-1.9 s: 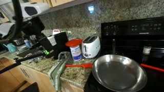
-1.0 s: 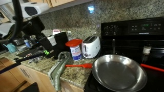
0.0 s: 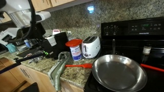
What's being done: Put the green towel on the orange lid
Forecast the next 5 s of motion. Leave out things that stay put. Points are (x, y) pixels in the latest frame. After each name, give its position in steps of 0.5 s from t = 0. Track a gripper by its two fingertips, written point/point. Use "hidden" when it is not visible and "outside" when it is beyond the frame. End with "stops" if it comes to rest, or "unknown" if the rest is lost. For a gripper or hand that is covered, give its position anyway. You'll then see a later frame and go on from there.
gripper: (53, 57)/(48, 51) (49, 57)/(42, 53) (50, 54)/(44, 48) (55, 56)/(50, 49) (56, 57)/(51, 51) (57, 69)/(53, 61) (57, 76)/(51, 69) (60, 78)/(51, 76) (57, 73)/(48, 72) (57, 71)/(48, 70) (60, 70)/(51, 70)

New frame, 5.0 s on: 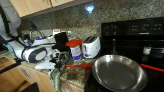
green towel: (58, 70) (58, 70) (58, 70) (59, 70) (58, 69) (58, 69) (58, 68) (60, 61) (63, 53) (64, 49) (65, 46)
gripper: (60, 70)/(51, 70) (64, 71)/(55, 72) (65, 71)/(57, 72) (65, 71)/(59, 71) (64, 70)/(63, 70) (61, 67)/(60, 68) (59, 62)/(58, 62) (61, 51)/(60, 51) (60, 44)/(59, 44) (60, 34)/(59, 34) (59, 24)/(58, 24)

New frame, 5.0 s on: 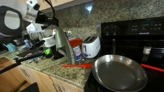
green towel: (65, 46) (66, 46) (67, 45) (68, 44) (70, 41) (71, 37) (67, 35) (65, 35) (65, 42) (65, 49) (66, 52)
gripper: (59, 24)/(58, 24) (58, 25)/(58, 25) (60, 27)/(59, 27) (63, 23)/(62, 23) (63, 18)/(62, 19) (63, 10)/(63, 10) (60, 7)/(59, 8) (57, 10)/(57, 10) (57, 20)/(56, 20) (61, 28)/(60, 29) (61, 37)/(60, 37)

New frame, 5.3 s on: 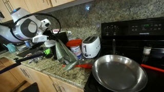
green towel: (66, 55) (64, 51) (64, 48) (66, 44) (65, 42) (65, 42) (63, 38) (61, 33) (60, 27) (59, 22) (56, 23)
gripper: (58, 40)/(57, 40) (53, 37)/(52, 37) (55, 26)/(54, 26) (56, 19)/(55, 19) (56, 16)/(55, 16) (56, 15)/(55, 16) (52, 5)/(51, 6) outside outside outside outside

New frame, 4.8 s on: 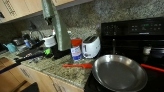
green towel: (57, 22) (55, 24) (57, 26) (60, 29) (65, 36) (70, 41) (74, 46) (75, 47) stops
gripper: outside outside outside (53, 4)/(52, 4) (59, 11)/(58, 11) (64, 16)/(63, 16) (69, 23)/(69, 23) (74, 26)/(73, 26) (75, 29)/(74, 29) (71, 29)/(70, 29) (70, 30)/(69, 30)

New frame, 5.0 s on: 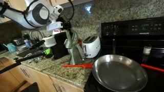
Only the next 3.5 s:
gripper: (70, 30)/(69, 30) (71, 33)/(70, 33) (73, 40)/(72, 40) (73, 43)/(72, 43) (73, 40)/(72, 40) (76, 37)/(74, 38) (77, 36)/(72, 38) (76, 34)/(70, 36)

